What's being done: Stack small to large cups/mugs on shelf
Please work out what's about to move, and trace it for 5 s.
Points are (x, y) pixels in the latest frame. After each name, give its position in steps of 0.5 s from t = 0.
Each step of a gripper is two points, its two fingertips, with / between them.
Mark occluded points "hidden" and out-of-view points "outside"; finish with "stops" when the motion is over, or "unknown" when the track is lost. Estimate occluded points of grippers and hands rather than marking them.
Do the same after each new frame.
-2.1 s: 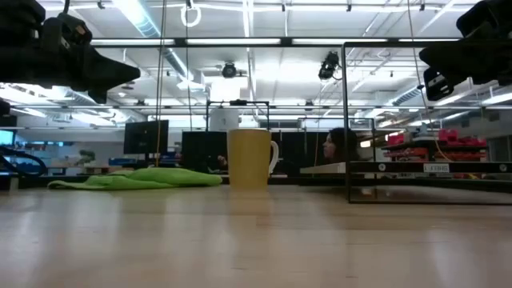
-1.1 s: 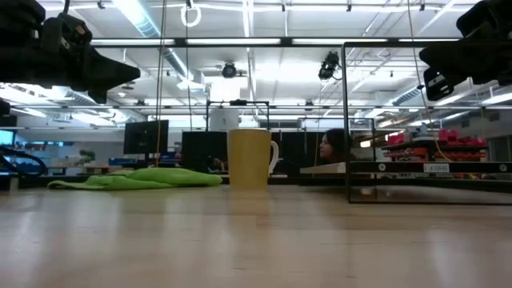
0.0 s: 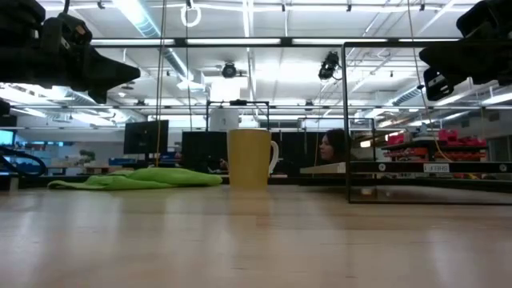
robot's left gripper: (140, 76)/(139, 74) (140, 75)/(139, 74) (140, 76)/(139, 74) (140, 76)/(139, 74) (140, 76)/(139, 74) (140, 75)/(139, 74) (140, 76)/(139, 74) (140, 76)/(139, 74) (140, 76)/(139, 74) (140, 74)/(139, 73) (140, 59)/(139, 58)
robot's right gripper: (421, 56)/(420, 57) (421, 56)/(420, 57) (421, 56)/(420, 57) (421, 56)/(420, 57) (421, 56)/(420, 57) (421, 56)/(420, 57) (421, 56)/(420, 57) (421, 56)/(420, 57) (421, 56)/(420, 57) (421, 56)/(419, 57) (420, 20)/(419, 22)

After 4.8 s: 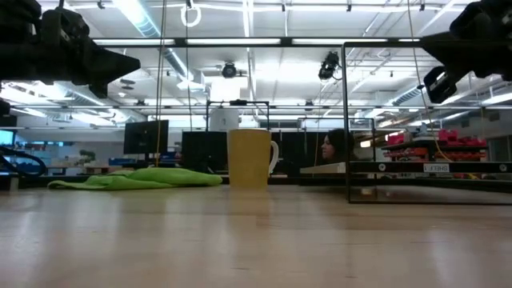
black metal frame shelf: (411, 125) (411, 125) (411, 125) (411, 125) (411, 125) (411, 125) (406, 124) (399, 124) (391, 123) stops
robot's left gripper: (140, 66)/(139, 65) (139, 52)/(138, 51) stops
robot's right gripper: (420, 44)/(419, 46) outside (402, 5)/(402, 6) (407, 42)/(408, 42) (419, 112)/(419, 111) (428, 156)/(428, 156) (423, 180)/(423, 180) (400, 178)/(400, 178) (394, 177)/(394, 177) (415, 178)/(415, 178) (441, 171)/(441, 171)

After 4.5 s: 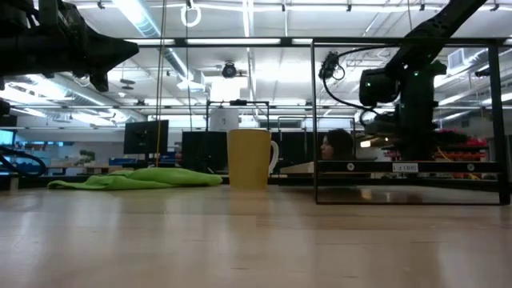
black metal frame shelf: (389, 123) (389, 123) (380, 123) (372, 123) (369, 123) (369, 123) (369, 123) (361, 124) stops
robot's right gripper: (415, 178)/(415, 178) (441, 171)/(441, 171) (424, 169)/(424, 169) (412, 171)/(412, 171) (407, 173)/(407, 173) (382, 168)/(382, 168) (375, 175)/(375, 175) (356, 171)/(356, 171) (401, 171)/(401, 171) (399, 178)/(399, 178) (393, 176)/(393, 176)

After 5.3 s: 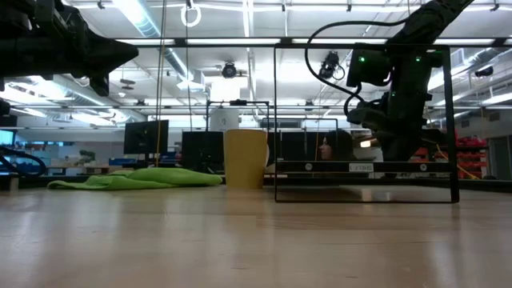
robot's left gripper: (139, 54)/(137, 51) (138, 54)/(138, 52) (135, 29)/(134, 27) (162, 32)/(162, 29) (196, 90)/(197, 90) (213, 110)/(215, 109) (225, 121)/(230, 118) (232, 121)/(237, 117) (229, 135)/(235, 133) (228, 146)/(233, 144) (230, 147)/(231, 147)
robot's right gripper: (392, 176)/(392, 176) (392, 176)/(392, 176) (392, 177)/(395, 177) (392, 177)/(395, 177) (393, 176)/(395, 177) (400, 153)/(402, 154) (393, 114)/(395, 116) stops

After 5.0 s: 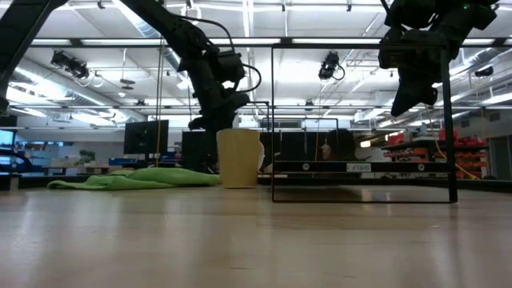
yellow mug with white handle: (239, 158) (238, 154) (248, 134) (259, 113) (269, 92) (273, 103) (276, 117) (276, 131) (277, 137) stops
robot's left gripper: (230, 147)/(231, 147) (230, 144)/(231, 143) (237, 95)/(237, 94) (250, 66)/(250, 66) (266, 81)/(266, 81) (271, 99)/(271, 98) (276, 104)/(276, 104) (276, 117)/(276, 117) (276, 124)/(276, 124) stops
robot's right gripper: (395, 113)/(395, 115) (395, 113)/(395, 115) (395, 113)/(395, 115) (395, 113)/(395, 115) (393, 113)/(393, 115) (391, 133)/(392, 133) (393, 149)/(393, 149) stops

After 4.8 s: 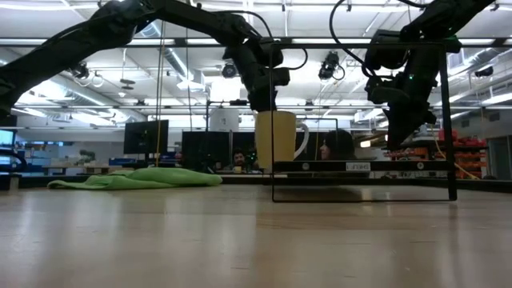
yellow mug with white handle: (279, 140) (279, 140) (279, 140) (279, 140) (279, 140) (281, 140) (288, 140) (297, 140) (304, 140) stops
robot's left gripper: (277, 125)/(278, 124) (276, 111)/(277, 110) (232, 91)/(235, 89) (220, 142)/(223, 141) (238, 148)/(240, 147) (249, 145)/(251, 144) (262, 140)/(263, 139) (273, 134)/(274, 133) (278, 130)/(278, 130) (271, 135)/(271, 134) (281, 129)/(281, 129)
robot's right gripper: (392, 149)/(392, 149) (392, 149)/(392, 149) (392, 149)/(392, 149) (390, 149)/(390, 149) (391, 173)/(391, 173) (378, 175)/(378, 175) (376, 175)/(376, 175) (374, 174)/(374, 174) stops

